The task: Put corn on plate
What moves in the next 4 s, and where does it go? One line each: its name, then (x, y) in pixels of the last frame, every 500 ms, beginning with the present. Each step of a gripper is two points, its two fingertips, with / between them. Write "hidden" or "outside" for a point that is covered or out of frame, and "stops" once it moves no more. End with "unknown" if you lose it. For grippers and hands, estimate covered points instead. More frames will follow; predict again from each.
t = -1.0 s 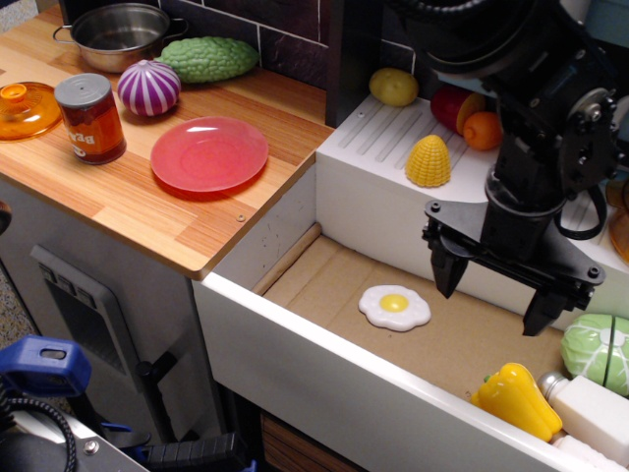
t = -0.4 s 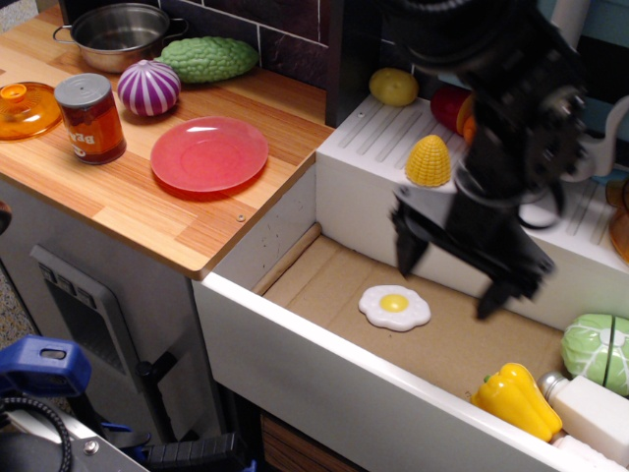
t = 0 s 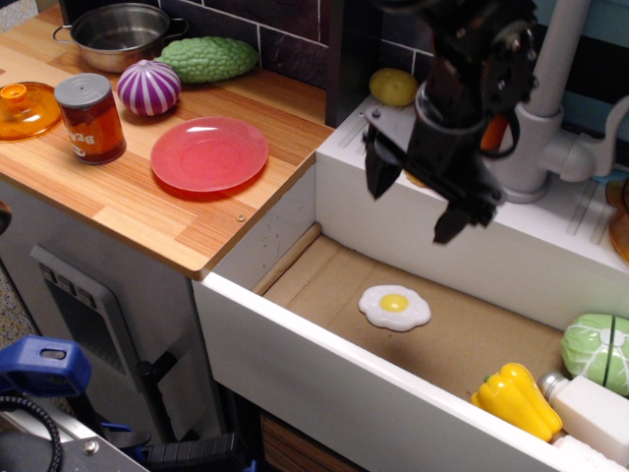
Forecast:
yellow toy corn: (429, 162) (429, 162) (429, 162) (428, 162) (426, 162) (422, 160) (362, 148) (287, 134) (237, 134)
black robot gripper: (375, 199)/(438, 243) (387, 175)/(445, 217) (399, 152)/(452, 190) (407, 136)/(455, 172) (402, 150)/(447, 184) (403, 157)/(442, 185) (344, 147)/(381, 173) (270, 133)/(306, 160) (220, 133)/(255, 159)

